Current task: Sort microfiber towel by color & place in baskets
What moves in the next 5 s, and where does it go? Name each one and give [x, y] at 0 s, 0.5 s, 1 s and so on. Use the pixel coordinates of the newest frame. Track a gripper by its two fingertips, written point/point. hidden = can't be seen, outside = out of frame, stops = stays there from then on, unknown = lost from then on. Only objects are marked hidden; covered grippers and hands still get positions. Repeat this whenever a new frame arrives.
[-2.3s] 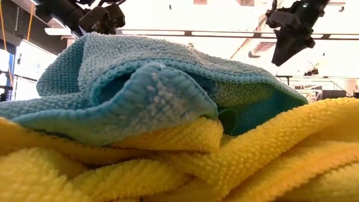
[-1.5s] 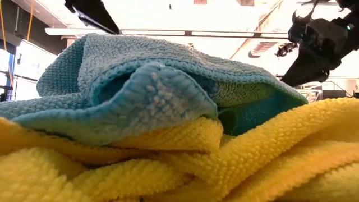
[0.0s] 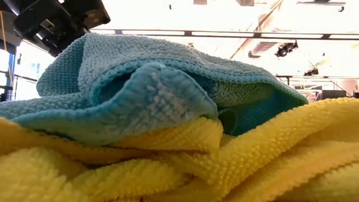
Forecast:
yellow microfiber towel: hidden hidden hidden [338, 24] [261, 24] hidden hidden hidden hidden hidden hidden
robot's left gripper: [115, 74]/[112, 72] [112, 78]/[108, 75] [104, 92]/[101, 90] [105, 78]/[102, 75] [105, 81]/[102, 79] [102, 86]/[99, 84] [102, 86]/[99, 85] [102, 86]/[99, 85] [102, 86]/[100, 84] [107, 82]/[105, 79] [96, 61]/[95, 56]
robot's right gripper: outside outside outside outside outside [174, 34]/[174, 34] [175, 98]/[175, 98] [174, 110]/[177, 111] [184, 64]/[187, 67] [226, 58]/[228, 64] [264, 75]/[267, 80]

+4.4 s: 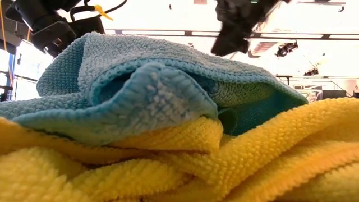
blue microfiber towel: hidden hidden hidden hidden [40, 36] [146, 39] [210, 43] [228, 45] [237, 45] [264, 49] [278, 54]
robot's left gripper: [104, 84]/[102, 82] [104, 66]/[103, 61] outside outside [32, 30]/[31, 30] outside outside outside outside [184, 18]/[184, 11] [136, 33]/[136, 26]
robot's right gripper: [212, 52]/[214, 58] [263, 78]/[265, 83] [270, 68]/[272, 74] [269, 67]/[271, 72] [255, 59]/[259, 64] [221, 0]/[221, 8] [212, 1]/[211, 13] [214, 21]/[213, 22] [224, 29]/[224, 30] [256, 28]/[256, 28] [267, 27]/[267, 27]

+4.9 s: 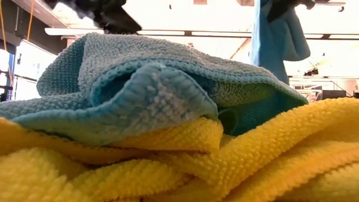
blue microfiber towel: [276, 52] [288, 62] [299, 72] [269, 71] [270, 86] hidden hidden [276, 83] [274, 81] [276, 86] [273, 84]
robot's left gripper: [143, 31]/[143, 24] [129, 39]/[129, 32] [127, 40]/[126, 34] stops
robot's right gripper: [267, 23]/[267, 23] [269, 58]/[269, 58] [305, 62]/[305, 62] [265, 58]/[265, 58] [269, 89]/[269, 89] [280, 111]/[280, 111] [277, 129]/[278, 129] [276, 98]/[282, 99] [268, 87]/[274, 90] [268, 89]/[274, 91] [263, 86]/[267, 89]

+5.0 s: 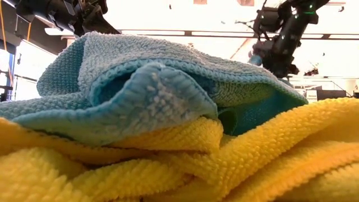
blue microfiber towel: [273, 84] [273, 89] [274, 92] hidden hidden hidden [269, 76] [274, 68] hidden hidden hidden
robot's right gripper: [263, 86]/[267, 89] [265, 87]/[270, 90] [272, 102]/[272, 102] [266, 124]/[267, 125] [266, 91]/[273, 93] [247, 73]/[254, 75] [269, 48]/[277, 47] [267, 3]/[276, 6] [255, 33]/[263, 35] [248, 77]/[257, 76] [251, 102]/[259, 100]

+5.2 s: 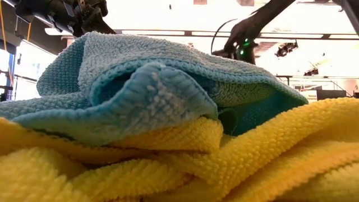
yellow microfiber towel: hidden hidden hidden hidden hidden hidden hidden hidden hidden [184, 6] [192, 23]
robot's left gripper: [126, 43]/[125, 37] [126, 43]/[125, 37] [124, 45]/[124, 39] [124, 45]/[124, 38] [129, 54]/[130, 48] [161, 44]/[162, 39] [184, 80]/[186, 80] [179, 124]/[180, 125] [187, 39]/[187, 39] outside outside
robot's right gripper: [250, 115]/[257, 113] [249, 126]/[255, 123] [254, 106]/[259, 104] [260, 76]/[266, 76] [285, 69]/[291, 73] [297, 68]/[297, 76] [293, 77]/[293, 83] [295, 78]/[294, 84] stops

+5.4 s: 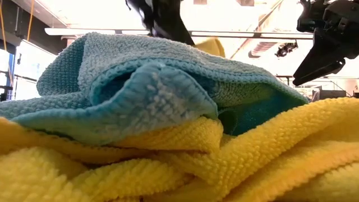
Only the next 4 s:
yellow microfiber towel: [206, 59] hidden hidden hidden hidden hidden hidden [185, 33] [188, 40]
robot's left gripper: [195, 42]/[196, 41] [202, 96]/[204, 95] [205, 101]/[207, 101] [221, 43]/[221, 43] [203, 17]/[204, 16] [172, 95]/[174, 95] [178, 93]/[178, 93] outside outside

